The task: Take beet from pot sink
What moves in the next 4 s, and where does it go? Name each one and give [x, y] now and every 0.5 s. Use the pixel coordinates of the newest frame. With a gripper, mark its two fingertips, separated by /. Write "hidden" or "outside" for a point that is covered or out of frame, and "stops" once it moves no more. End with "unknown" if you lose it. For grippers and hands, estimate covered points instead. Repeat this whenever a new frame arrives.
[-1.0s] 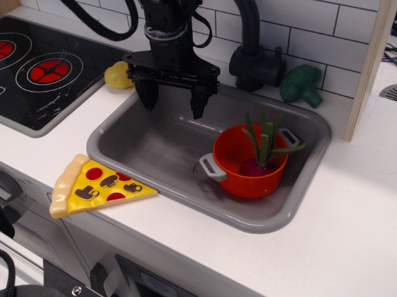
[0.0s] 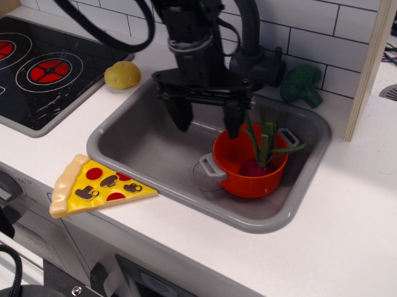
purple toy beet with green stalks: [262, 155] [262, 155] [262, 157] [265, 156] [272, 144] [265, 153] [252, 184] [249, 191] [251, 197]
black robot gripper: [184, 131]/[233, 137] [234, 141]/[287, 146] [251, 154]/[302, 161] [263, 148]/[291, 152] [273, 132]/[286, 134] [260, 142]/[274, 144] [247, 175]/[261, 177] [238, 183]/[258, 186] [233, 186]/[263, 191]

